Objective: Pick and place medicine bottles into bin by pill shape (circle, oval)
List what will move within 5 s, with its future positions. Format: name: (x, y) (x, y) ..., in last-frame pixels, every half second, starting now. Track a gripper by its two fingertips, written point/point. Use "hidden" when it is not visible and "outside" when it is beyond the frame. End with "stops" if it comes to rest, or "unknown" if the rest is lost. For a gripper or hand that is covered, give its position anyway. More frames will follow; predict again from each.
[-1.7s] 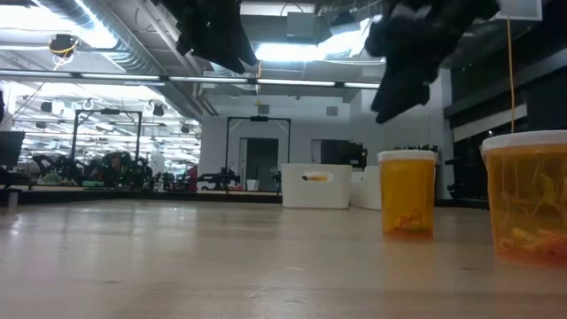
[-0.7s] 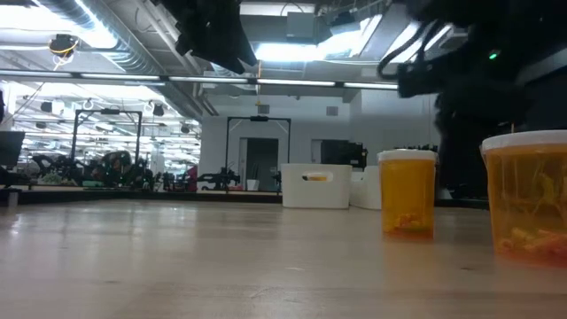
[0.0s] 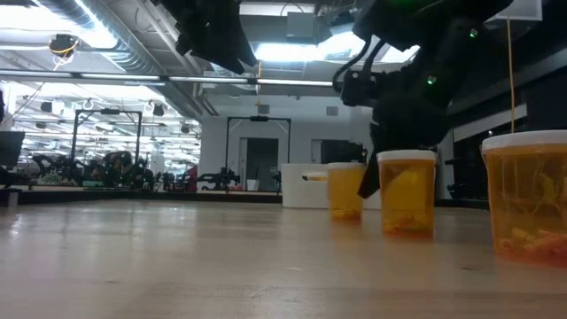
orange pill bottle with white cap: (346, 191) (339, 191) (331, 190) (321, 191) (312, 191) (307, 191) (305, 188) (300, 173) (306, 146) (315, 137) (308, 167)
robot's right gripper: (363, 201)/(366, 198) (346, 190)/(351, 185) (337, 183)/(343, 180) (321, 172)/(329, 171) (311, 194)/(317, 195) (307, 189)/(313, 190) (302, 186)/(311, 186) (295, 178)/(304, 181) (296, 114)/(304, 118) (312, 133)/(322, 135) (301, 168)/(312, 171)

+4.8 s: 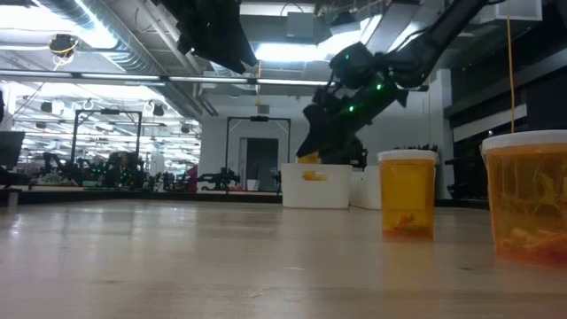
orange pill bottle with white cap: (408, 193) (408, 193) (408, 193) (408, 193) (408, 193) (408, 193) (408, 193) (385, 175) (347, 146) (316, 118) (330, 166)
robot's right gripper: (300, 155)/(310, 159) (299, 168)/(312, 171) (291, 128)/(303, 138) (402, 111)/(393, 129) (474, 163)/(439, 173) (455, 184)/(414, 188) (417, 167)/(378, 172) (412, 179)/(375, 182) (359, 150)/(346, 152) (305, 106)/(312, 106) (323, 154)/(331, 156)

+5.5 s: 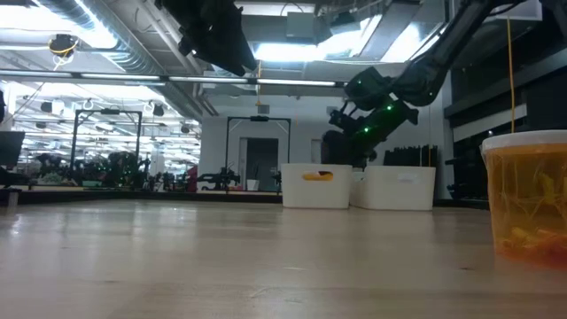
orange pill bottle with white cap: (534, 197) (534, 197) (534, 197) (534, 197) (534, 197) (534, 197) (530, 197) (500, 185) (401, 129) (352, 126) (336, 160)
robot's right gripper: (322, 174)/(331, 175) (323, 175)/(334, 176) (319, 149)/(330, 157) (369, 74)/(365, 95) outside/(517, 70) outside/(535, 167) outside/(491, 182) (563, 185)/(462, 191) (440, 165)/(408, 172) (328, 78)/(335, 80) (324, 147)/(334, 146)

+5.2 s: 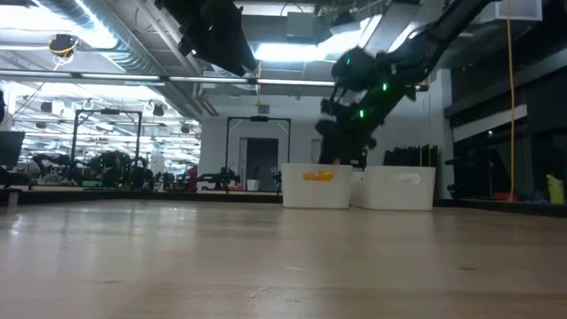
robot's left gripper: (245, 74)/(256, 68) (245, 74)/(255, 69) (245, 74)/(255, 69) (244, 74)/(255, 69) (244, 74)/(255, 69) (244, 74)/(255, 69) (245, 74)/(254, 69) (245, 73)/(254, 70) (205, 41)/(211, 33) (159, 60)/(164, 53) (149, 80)/(152, 73)
robot's right gripper: (318, 165)/(329, 165) (316, 175)/(327, 174) (311, 158)/(324, 160) (308, 148)/(311, 157) (309, 180)/(317, 180) (307, 176)/(314, 180) (325, 120)/(324, 145) (385, 11)/(361, 56) (410, 25)/(397, 59) (460, 17)/(436, 55) (461, 40)/(442, 74)

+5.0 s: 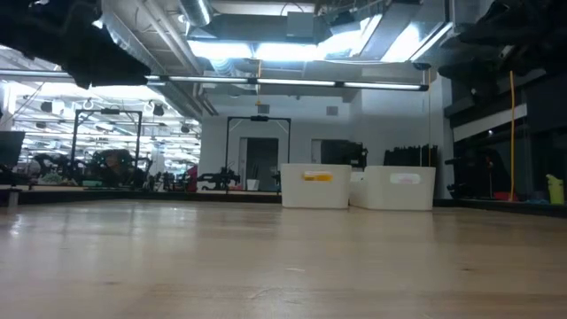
robot's left gripper: (149, 80)/(152, 73) (146, 93)/(148, 84) (147, 102)/(148, 93) stops
robot's right gripper: (461, 40)/(442, 74) (459, 54)/(441, 83) (460, 64)/(443, 92) (462, 70)/(445, 96) (451, 100)/(441, 117) (444, 91)/(435, 104) stops

